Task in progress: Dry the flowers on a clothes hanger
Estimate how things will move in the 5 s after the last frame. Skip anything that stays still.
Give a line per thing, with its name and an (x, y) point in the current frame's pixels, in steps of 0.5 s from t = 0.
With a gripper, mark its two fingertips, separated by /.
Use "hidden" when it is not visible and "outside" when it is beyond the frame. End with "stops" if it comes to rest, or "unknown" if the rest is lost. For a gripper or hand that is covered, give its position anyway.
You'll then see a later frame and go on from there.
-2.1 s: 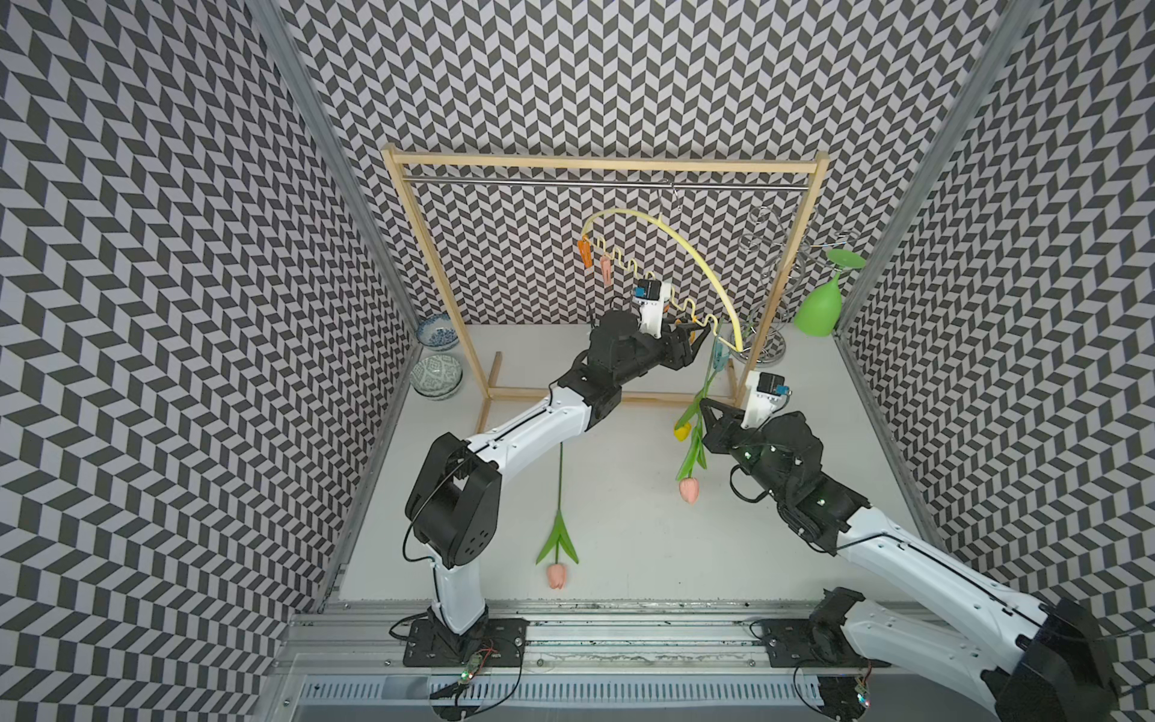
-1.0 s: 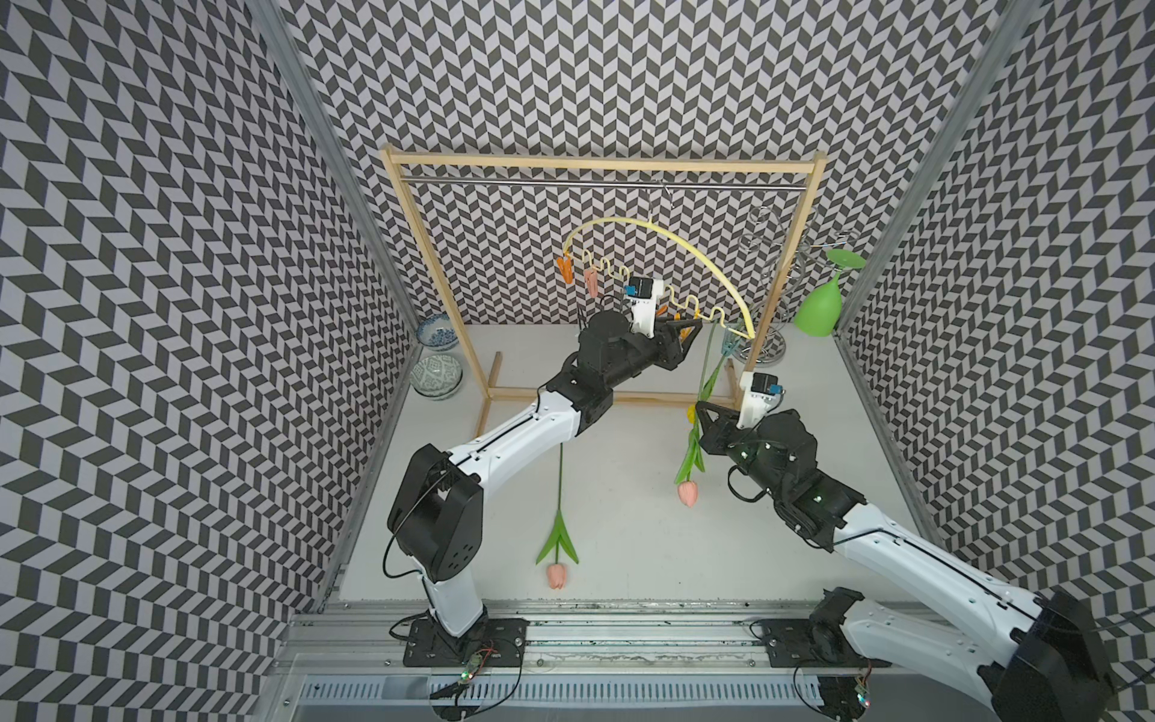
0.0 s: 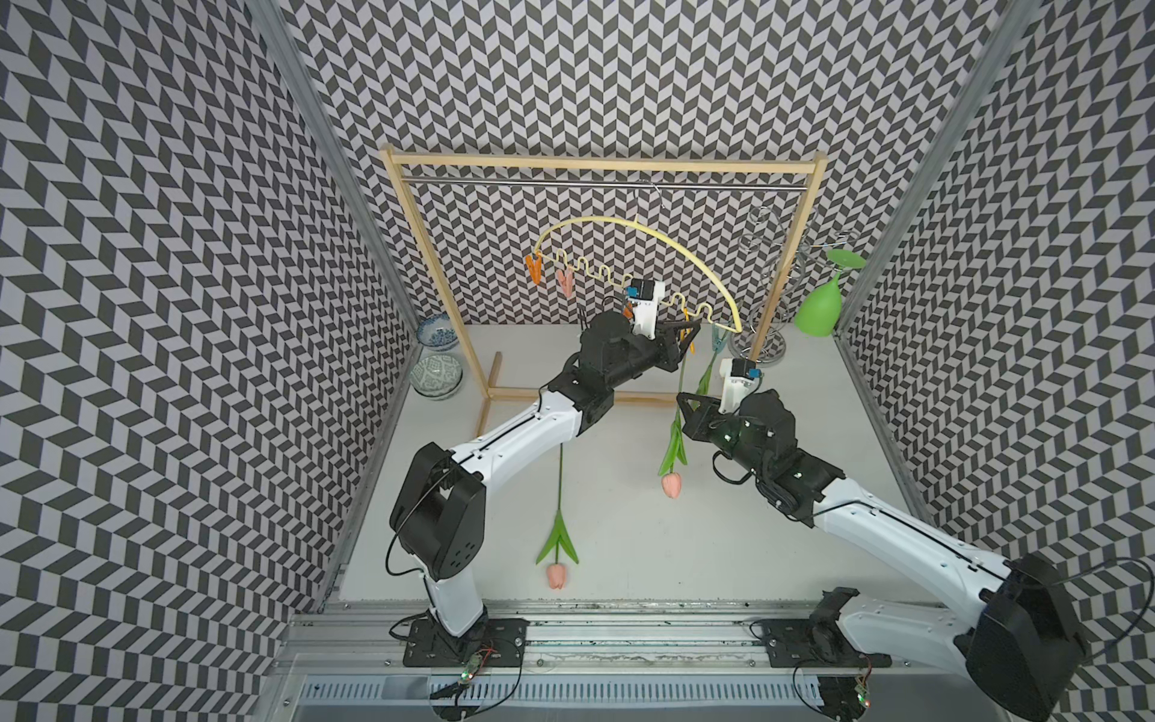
pink tulip: (679, 422) (679, 413) (680, 413) (679, 413) (678, 406) (674, 385) (670, 377) (666, 374) (661, 372) (658, 376) (649, 383)
yellow tulip: (704, 379) (691, 379) (698, 379) (703, 382) (713, 387) (703, 387) (701, 382) (694, 384) (686, 388) (672, 391) (652, 392)
robot's left gripper: (692, 323)/(700, 325) (689, 322)/(697, 324) (689, 325)/(697, 327) (689, 324)/(700, 327) (681, 323)/(707, 331) (679, 337)/(703, 345) (677, 338)/(702, 346) (664, 349)/(698, 359) (585, 388)/(624, 388) (505, 467)/(540, 447) (478, 470)/(508, 439)
robot's right gripper: (679, 395)/(681, 396) (681, 384)/(682, 384) (680, 382)/(681, 382) (680, 381)/(681, 382) (680, 380)/(681, 380) (678, 379)/(683, 380) (684, 377)/(689, 378) (690, 378)/(695, 379) (696, 392)/(703, 393) (616, 428)/(625, 423) (561, 456)/(567, 454)

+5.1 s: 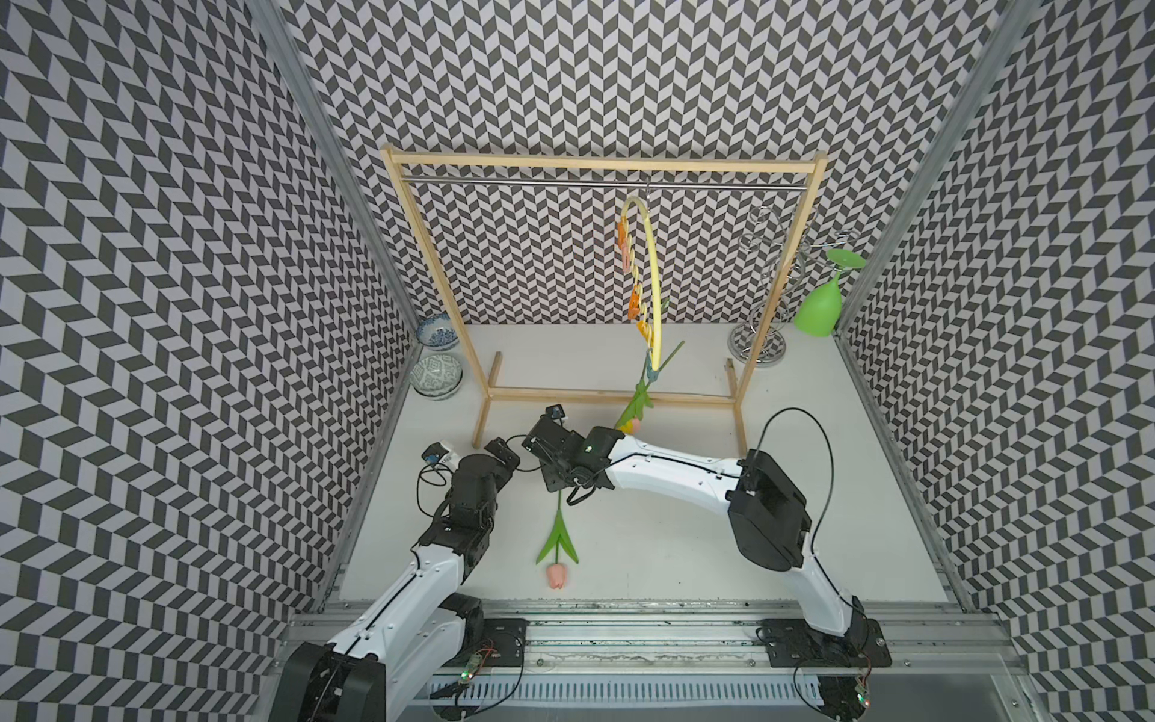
pink tulip: (646, 384) (632, 384) (617, 378) (606, 381) (597, 363) (592, 366) (597, 365) (622, 372) (626, 381) (653, 384) (676, 379)
pink tulip: (559, 516) (559, 516) (559, 516) (559, 516) (560, 516) (565, 503) (565, 473) (595, 463) (622, 456) (645, 453) (659, 447)
yellow tulip: (646, 392) (627, 393) (608, 384) (586, 388) (577, 363) (567, 370) (575, 365) (601, 382) (628, 390) (658, 397) (698, 396)
robot's left gripper: (472, 474)/(501, 441) (467, 479)/(494, 444) (466, 479)/(493, 444) (466, 481)/(494, 446) (467, 482)/(494, 447) (467, 480)/(494, 445) (467, 481)/(494, 446) (472, 476)/(500, 443) (519, 448)/(547, 436) (568, 382)/(595, 386) (603, 325)/(626, 337)
robot's right gripper: (560, 464)/(565, 463) (562, 478)/(567, 478) (559, 485)/(566, 485) (553, 495)/(560, 495) (554, 498)/(555, 498) (556, 482)/(557, 482) (553, 451)/(554, 451) (595, 442)/(596, 442) (621, 432)/(622, 433) (648, 429)/(648, 430) (658, 426)/(659, 426)

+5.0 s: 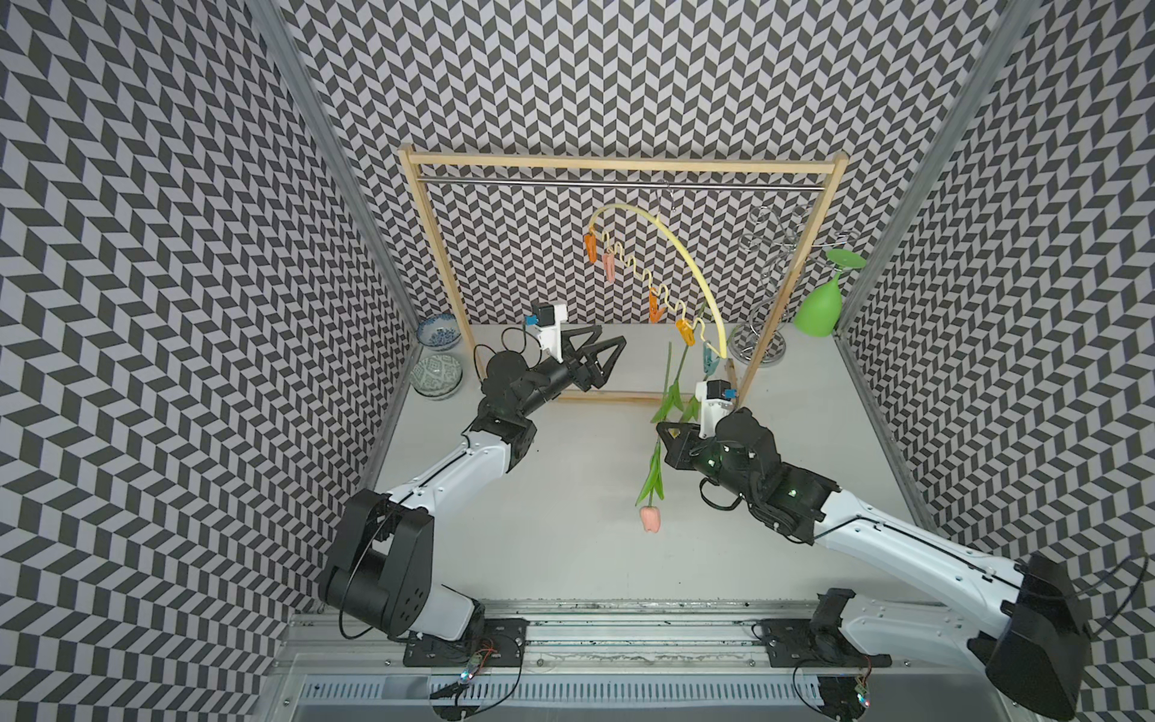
pink tulip: (659, 448) (656, 431) (659, 414) (659, 408) (661, 408) (662, 408) (662, 408) (662, 408) (662, 408) (660, 408) (653, 411)
yellow tulip: (697, 397) (718, 385) (716, 383) (706, 395) (702, 393) (709, 393) (718, 383) (718, 383) (716, 387) stops
robot's left gripper: (601, 328)/(624, 340) (623, 314)/(645, 336) (642, 295)/(668, 320) (645, 294)/(668, 314) (648, 295)/(668, 312) (651, 296)/(669, 311) (654, 297)/(667, 308) (654, 296)/(675, 312) (660, 295)/(674, 306) stops
robot's right gripper: (659, 426)/(659, 426) (654, 407)/(656, 407) (662, 393)/(663, 393) (661, 384)/(662, 384) (663, 384)/(664, 384) (663, 384)/(664, 384) (662, 385)/(663, 385) (664, 384)/(665, 384) (664, 384)/(665, 384) (661, 387)/(662, 387) (655, 392)/(655, 392)

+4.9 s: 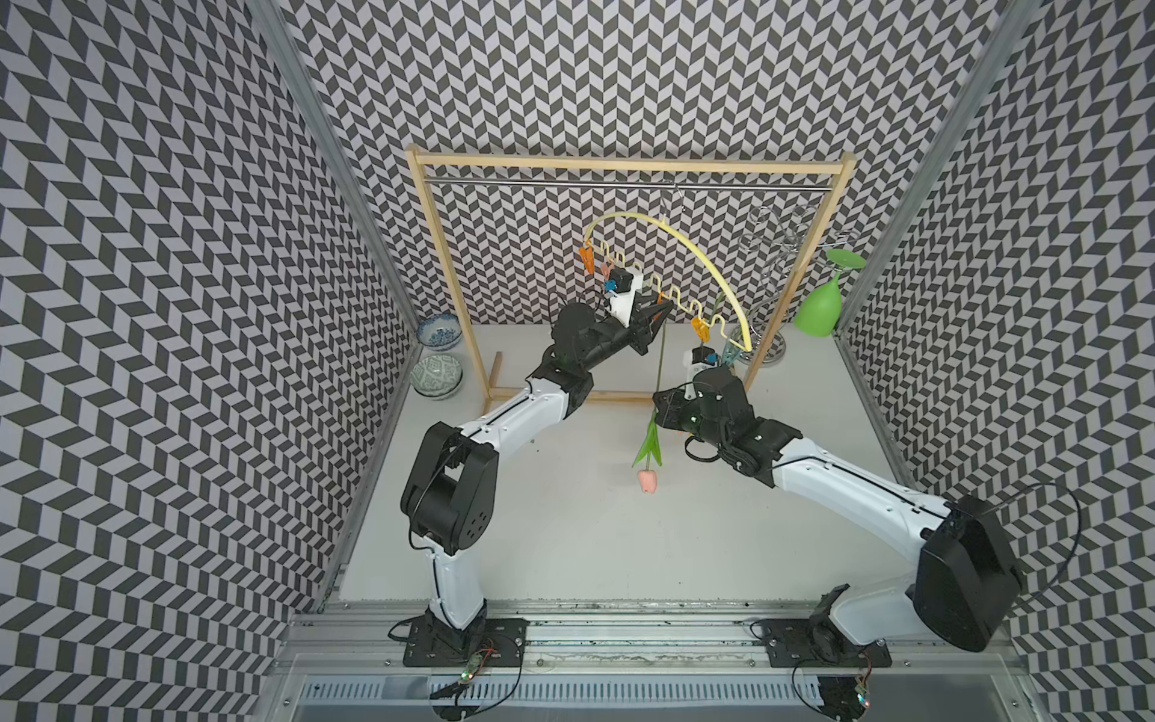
pink tulip: (653, 413) (651, 405) (649, 399) (648, 393) (647, 387) (646, 384) (646, 382) (649, 364) (650, 355) stops
robot's left gripper: (664, 297)/(673, 303) (664, 298)/(672, 303) (666, 301)/(673, 306) (668, 303)/(675, 308) (669, 304)/(676, 309) (669, 305)/(676, 309) (666, 305)/(681, 316) (665, 309)/(681, 321) (653, 321)/(681, 337) (626, 338)/(661, 352) (568, 381)/(610, 399)
robot's right gripper: (656, 395)/(657, 395) (655, 382)/(656, 382) (652, 375)/(653, 375) (656, 369)/(656, 370) (654, 360)/(655, 360) (654, 360)/(655, 360) (653, 359)/(654, 359) (650, 361)/(657, 363) (646, 380)/(655, 380) (650, 409)/(662, 403) (724, 405)/(768, 396)

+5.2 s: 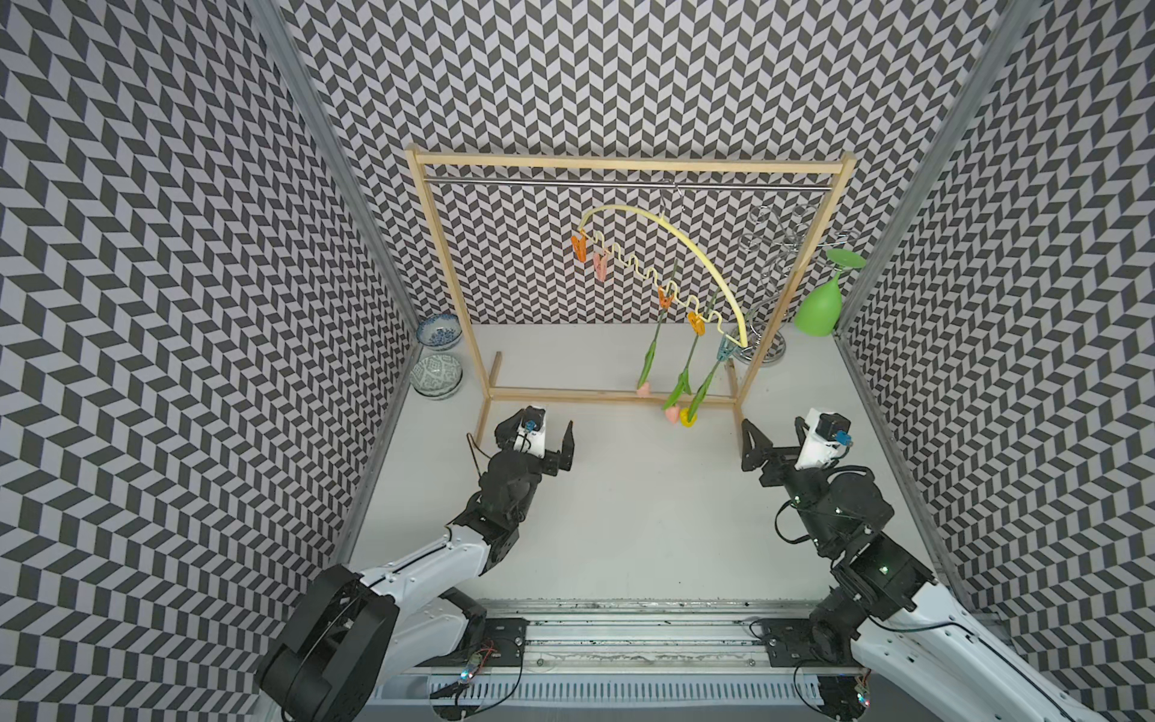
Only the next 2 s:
robot's left gripper: (523, 411)/(570, 423) (460, 427)/(508, 424) (466, 419)/(513, 418) stops
robot's right gripper: (743, 422)/(792, 420) (754, 446)/(806, 449) (775, 422)/(824, 433) (774, 409)/(822, 418) (772, 410)/(820, 419)

